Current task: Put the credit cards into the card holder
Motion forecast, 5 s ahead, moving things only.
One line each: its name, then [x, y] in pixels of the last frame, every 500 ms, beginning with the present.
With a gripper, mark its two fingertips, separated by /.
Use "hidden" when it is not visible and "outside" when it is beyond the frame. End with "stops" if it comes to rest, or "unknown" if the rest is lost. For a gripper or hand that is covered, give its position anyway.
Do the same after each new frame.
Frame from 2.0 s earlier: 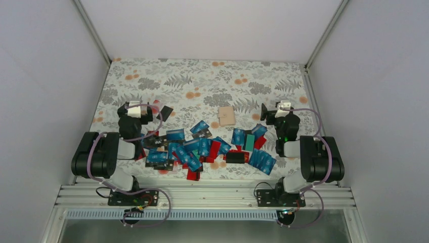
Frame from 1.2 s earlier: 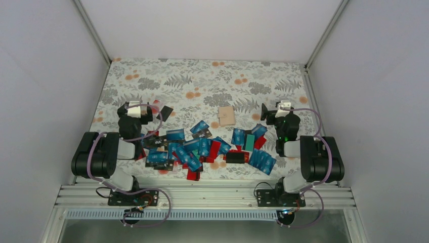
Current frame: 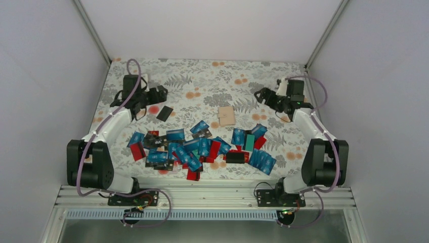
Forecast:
beige card holder: [227, 115] [227, 115] [227, 115] [226, 115] [224, 118] [223, 119] [223, 119] [223, 119] [223, 118] [219, 106] [222, 98]
robot's left gripper: [150, 95]/[167, 91] [185, 108]/[199, 108] [208, 111]/[215, 111] [212, 116]/[218, 116] [209, 116]/[216, 117] [212, 119]/[218, 121] [213, 121]/[219, 123] [216, 123]/[217, 124] [216, 123]/[217, 123] [213, 110]/[214, 110] [216, 103]/[217, 103]
robot's right gripper: [256, 93]/[269, 101] [237, 116]/[245, 121] [233, 116]/[239, 120] [232, 119]/[233, 120] [225, 121]/[231, 125] [229, 116]/[235, 120] [230, 117]/[233, 119] [230, 118]/[232, 119] [229, 117]/[234, 120] [233, 110]/[238, 114] [229, 105]/[231, 110]

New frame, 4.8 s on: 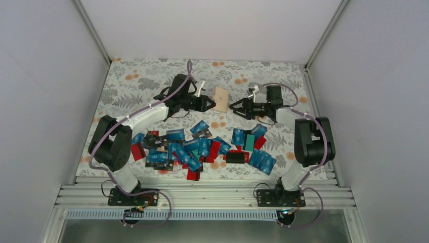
beige card holder: [221, 99] [225, 94] [224, 93] [222, 97] [219, 103] [215, 108] [212, 109] [213, 109] [215, 109] stops
robot's left gripper: [215, 104]/[215, 104] [218, 99]/[218, 99] [216, 98]/[216, 98] [192, 101]/[205, 104] [167, 101]/[187, 105] [193, 113]/[207, 117] [201, 109]/[212, 112] [199, 109]/[210, 111] [201, 108]/[213, 111] [184, 108]/[197, 109] [174, 98]/[187, 98]
robot's right gripper: [230, 107]/[233, 111] [228, 101]/[228, 104] [226, 101]/[226, 101] [219, 107]/[219, 107] [217, 111]/[218, 111] [215, 117]/[216, 117] [211, 120]/[213, 120] [212, 120]/[213, 120] [214, 119]/[215, 119] [214, 117]/[215, 117] [214, 115]/[215, 115]

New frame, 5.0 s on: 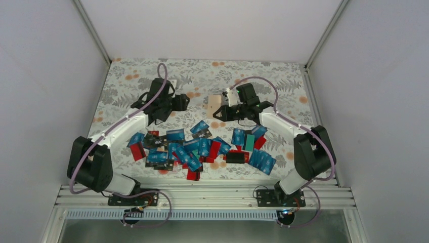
beige card holder: [214, 106] [212, 106] [211, 105] [212, 110] [215, 120] stops
robot's left gripper: [177, 99]/[189, 100] [198, 107]/[206, 108] [199, 105]/[203, 106] [202, 108]/[203, 108] [206, 117]/[207, 117] [211, 112]/[211, 112] [213, 110]/[214, 110] [212, 110]/[212, 110] [212, 110]/[213, 110] [210, 110]/[211, 110] [188, 97]/[207, 99]
robot's right gripper: [214, 115]/[215, 115] [211, 115]/[213, 115] [211, 115]/[213, 115] [213, 118]/[214, 118] [216, 125]/[223, 126] [221, 120]/[232, 121] [220, 120]/[230, 121] [220, 117]/[230, 118] [218, 115]/[227, 117] [224, 118]/[225, 118] [225, 118]/[226, 118]

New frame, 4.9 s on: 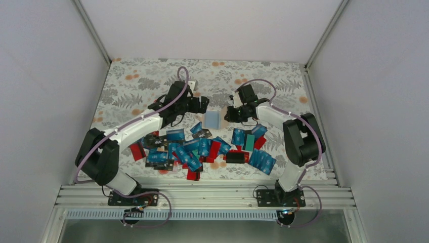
robot's left gripper: [190, 97]/[208, 101] [172, 85]/[193, 84] [196, 110]/[210, 113] [206, 120]/[214, 122] [207, 109]/[215, 112] [204, 107]/[212, 109] [204, 102]/[215, 105] [205, 112]/[216, 116] [195, 135]/[206, 138] [201, 139]/[206, 141] [203, 143]/[207, 144]
robot's right gripper: [225, 118]/[226, 118] [225, 120]/[226, 120] [228, 121]/[228, 121] [231, 125]/[231, 125] [230, 123]/[231, 123] [229, 121]/[234, 124] [231, 116]/[238, 119] [231, 117]/[239, 119] [224, 140]/[231, 142] [220, 146]/[225, 149] [219, 147]/[223, 149]

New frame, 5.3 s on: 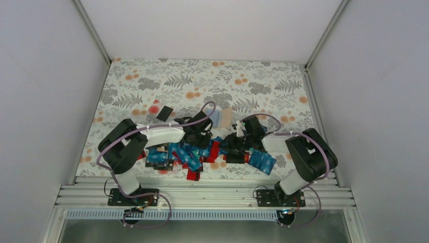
red card with black stripe: [214, 149] [214, 149] [214, 149] [215, 144] [216, 132] [217, 119] [224, 140] [228, 149] stops
blue credit card: [204, 147] [204, 147] [204, 147] [204, 147] [204, 147] [203, 148] [203, 148] [203, 148] [208, 149] [213, 150] [212, 151]
robot's left gripper: [204, 143]/[207, 144] [204, 143]/[207, 144] [205, 143]/[207, 144] [200, 142]/[204, 143] [201, 131]/[207, 133] [195, 122]/[202, 125] [191, 136]/[200, 138] [192, 143]/[206, 148] [200, 143]/[215, 149] [210, 146]/[220, 150] [210, 148]/[219, 151]
robot's right gripper: [218, 146]/[222, 149] [217, 144]/[220, 146] [219, 145]/[219, 146] [221, 143]/[222, 144] [224, 137]/[225, 137] [225, 115]/[225, 115] [229, 136]/[230, 136] [234, 139]/[242, 141] [235, 135]/[244, 137] stops

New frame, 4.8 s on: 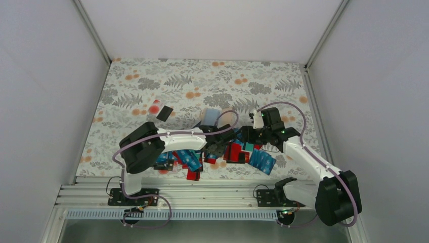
blue credit card: [212, 150] [212, 152] hidden hidden hidden hidden hidden hidden [223, 128] stops
robot's left gripper: [211, 147]/[219, 150] [212, 147]/[221, 150] [205, 153]/[220, 157] [204, 156]/[220, 162] [205, 156]/[220, 161] [207, 157]/[219, 160] [205, 154]/[217, 158] [211, 138]/[223, 141] [214, 136]/[226, 140] stops
robot's right gripper: [235, 135]/[243, 136] [233, 136]/[241, 137] [231, 144]/[238, 146] [231, 144]/[238, 146] [231, 143]/[238, 145] [231, 143]/[238, 145] [232, 143]/[239, 145] [228, 133]/[234, 135] [227, 130]/[231, 132] [226, 131]/[228, 132] [226, 131]/[226, 131]

